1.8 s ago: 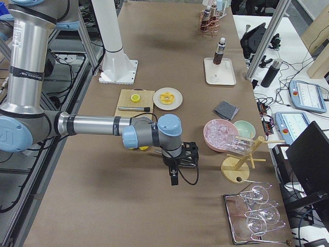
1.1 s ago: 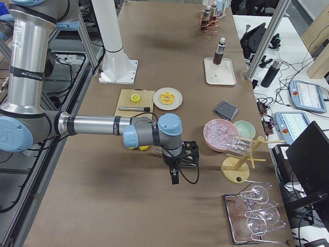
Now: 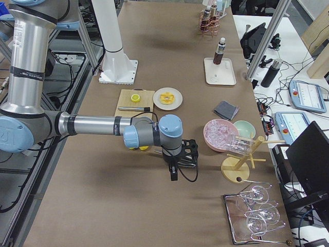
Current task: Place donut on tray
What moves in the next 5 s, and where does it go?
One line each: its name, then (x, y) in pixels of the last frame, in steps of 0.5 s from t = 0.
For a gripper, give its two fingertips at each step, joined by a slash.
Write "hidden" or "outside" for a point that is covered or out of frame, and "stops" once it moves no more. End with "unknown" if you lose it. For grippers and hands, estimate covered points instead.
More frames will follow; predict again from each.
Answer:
yellow glazed donut: (167, 98) (167, 98) (167, 98) (167, 98) (167, 98) (167, 98) (167, 98) (167, 98) (167, 98) (169, 97) (178, 91)
round white plate: (168, 99) (168, 99) (168, 99) (168, 99) (168, 99) (168, 99) (168, 99) (168, 99) (168, 99) (170, 97) (179, 92)
black gripper: (174, 180)/(173, 167) (174, 179)/(173, 166) (180, 165)/(179, 153) (186, 150)/(185, 138) (190, 136)/(189, 125) (183, 126)/(183, 116) (177, 116)/(177, 107) (173, 112)/(173, 103) (172, 111)/(172, 104) (172, 109)/(172, 103) (178, 102)/(178, 98)

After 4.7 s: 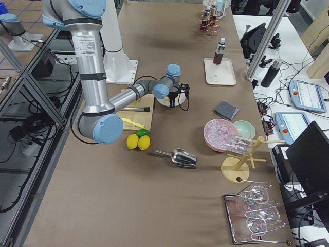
yellow glazed donut: (170, 96) (185, 87) (200, 79) (208, 75) (214, 72) (220, 69) (221, 70) stops
round white plate: (171, 96) (185, 88) (200, 80) (207, 76) (213, 72) (219, 69) (219, 70) stops
black gripper: (172, 107)/(172, 102) (183, 98)/(183, 94) (193, 88)/(194, 85) (199, 83)/(200, 79) (204, 78)/(206, 75) (208, 74)/(211, 71) (208, 76)/(211, 71) (208, 76)/(211, 72) (206, 75)/(211, 69) (205, 80)/(210, 74) (204, 99)/(208, 91)

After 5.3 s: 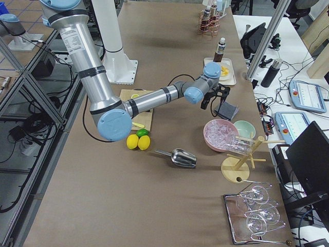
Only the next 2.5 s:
black gripper: (204, 109)/(207, 101) (195, 128)/(197, 118) (186, 147)/(187, 136) (185, 159)/(186, 147) (185, 169)/(186, 157) (186, 179)/(186, 165)

